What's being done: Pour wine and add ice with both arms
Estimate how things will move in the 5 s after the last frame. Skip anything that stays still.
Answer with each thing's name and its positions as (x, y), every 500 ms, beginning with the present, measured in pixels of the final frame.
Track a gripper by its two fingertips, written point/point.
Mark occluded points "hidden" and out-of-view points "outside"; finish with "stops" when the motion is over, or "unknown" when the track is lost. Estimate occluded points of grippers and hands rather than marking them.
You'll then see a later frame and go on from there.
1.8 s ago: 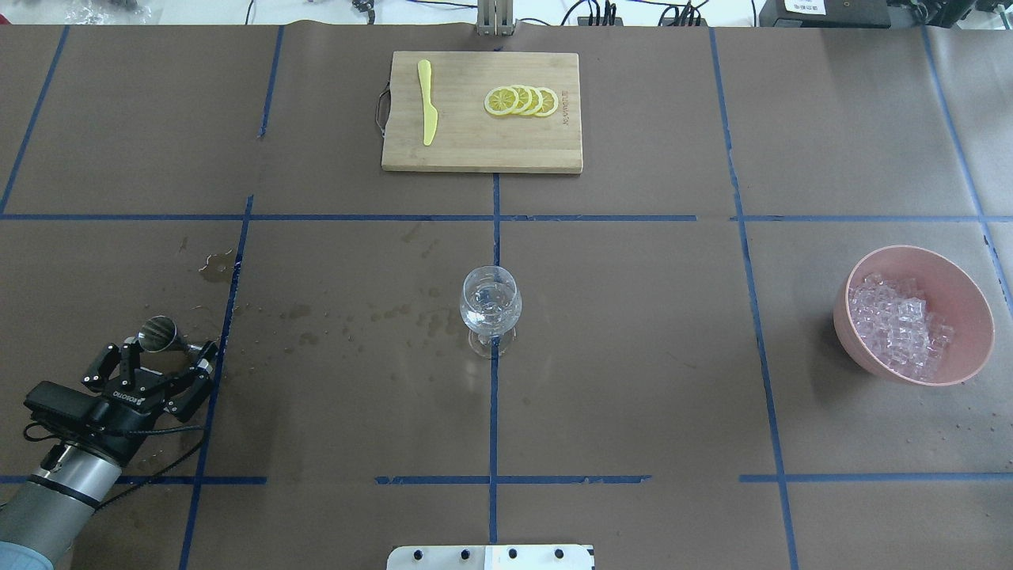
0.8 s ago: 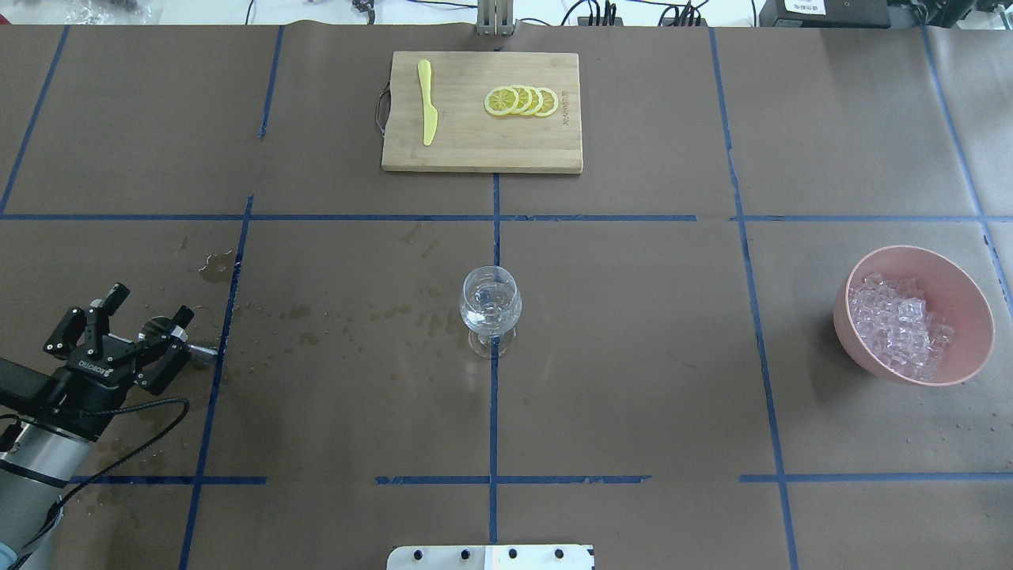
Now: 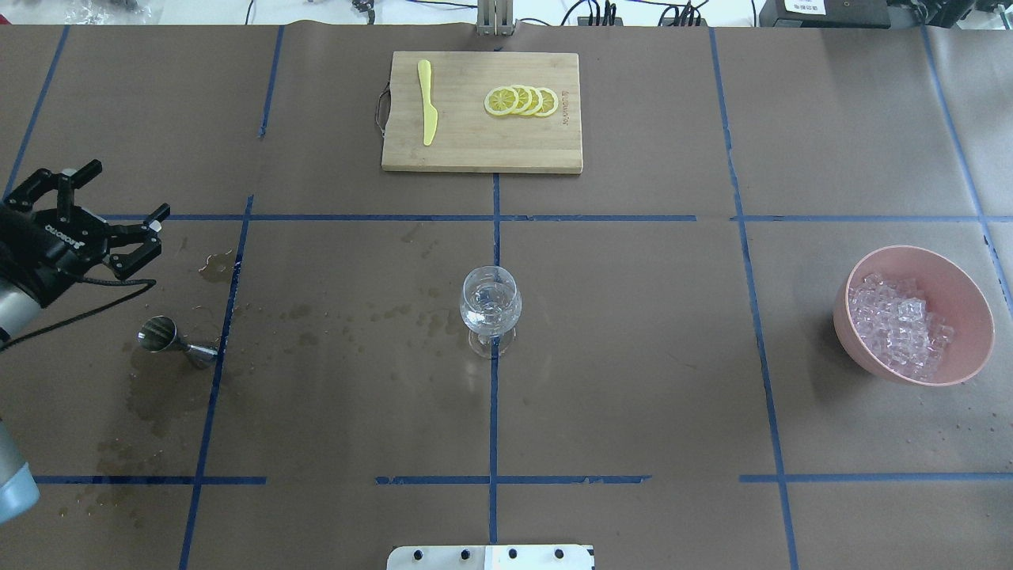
clear ice cube: (909, 310) (909, 310) (909, 310) (909, 310) (909, 310) (909, 310) (909, 310) (909, 310) (907, 310) (901, 308) (857, 300)
robot's left gripper: (104, 168)/(168, 209) (22, 93)/(80, 146) outside outside outside stops
robot's right gripper: outside outside outside outside outside (933, 270)/(995, 267) (881, 296)/(934, 295) (890, 310)/(934, 309) (896, 317)/(936, 316) (898, 318)/(918, 317) (890, 304)/(906, 303)

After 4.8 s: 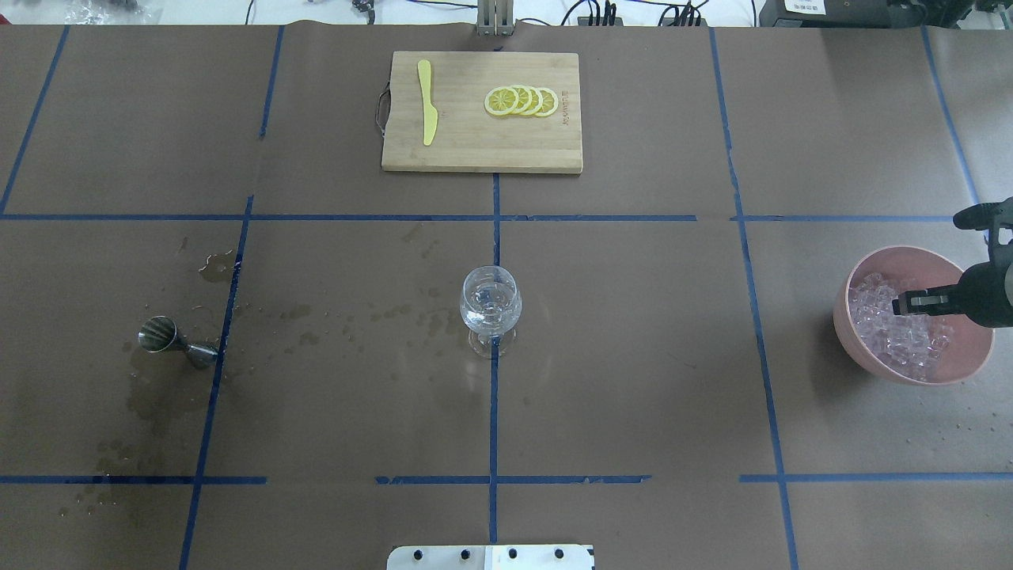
clear ice cube: (897, 306) (809, 293) (721, 280) (633, 268) hidden hidden hidden hidden (491, 301) stops
robot's right gripper: (895, 313)/(911, 312) (869, 281)/(885, 280) (769, 244)/(786, 243) (608, 269)/(627, 270) (505, 274)/(526, 276) (485, 285)/(506, 286) (478, 292)/(502, 293) (460, 276)/(525, 280) (601, 186)/(678, 184) (829, 149)/(902, 128) outside

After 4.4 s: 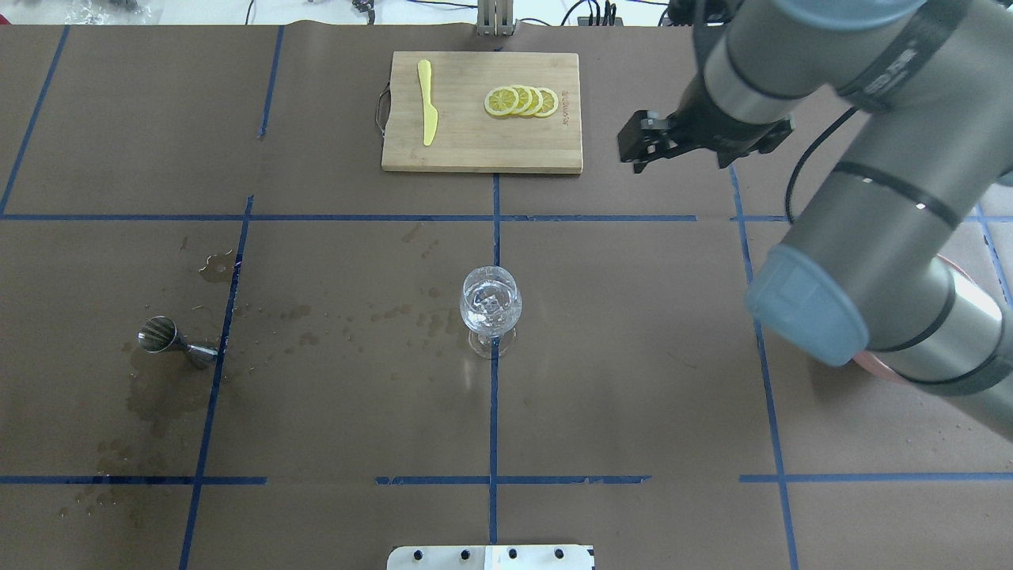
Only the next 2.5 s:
robot's right gripper: (765, 150)/(840, 134) (993, 174)/outside outside outside outside outside

